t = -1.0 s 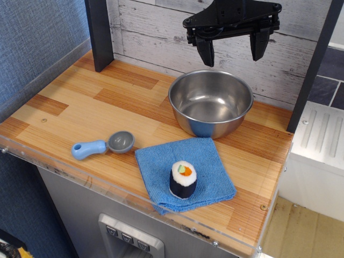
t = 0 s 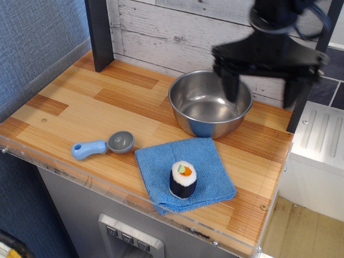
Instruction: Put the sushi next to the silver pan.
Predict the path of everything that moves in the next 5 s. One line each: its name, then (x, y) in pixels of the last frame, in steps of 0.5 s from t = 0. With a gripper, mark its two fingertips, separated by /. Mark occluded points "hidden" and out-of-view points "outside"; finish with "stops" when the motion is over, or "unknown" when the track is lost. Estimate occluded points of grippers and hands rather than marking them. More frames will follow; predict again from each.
plush sushi roll: (183, 180) (183, 180) (183, 180) (173, 177) (177, 180) (175, 182) (188, 184) (209, 155) (188, 98) (175, 79) (166, 69)
blue folded cloth: (185, 174) (185, 174) (185, 174) (185, 174) (200, 175) (199, 176) (206, 181) (209, 182) stops
black robot gripper: (232, 102)/(288, 107) (210, 148)/(263, 157) (187, 182)/(239, 192) (167, 182)/(213, 187) (150, 189)/(196, 197) (160, 192)/(189, 197) (171, 193)/(202, 199) (190, 166)/(222, 171) (171, 110)/(203, 112) (160, 93)/(188, 92) (154, 83)/(178, 81)

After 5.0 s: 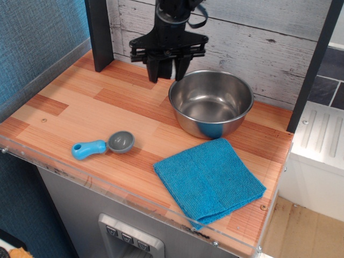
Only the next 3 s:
plush sushi roll: (166, 69) (160, 76) (157, 85) (157, 88) (151, 92) stops
black robot gripper: (154, 83)/(178, 81) (149, 89)/(172, 87) (147, 98)/(169, 96) (147, 101)/(171, 98) (138, 106)/(169, 100) (134, 98)/(167, 91) (124, 80)/(161, 70)

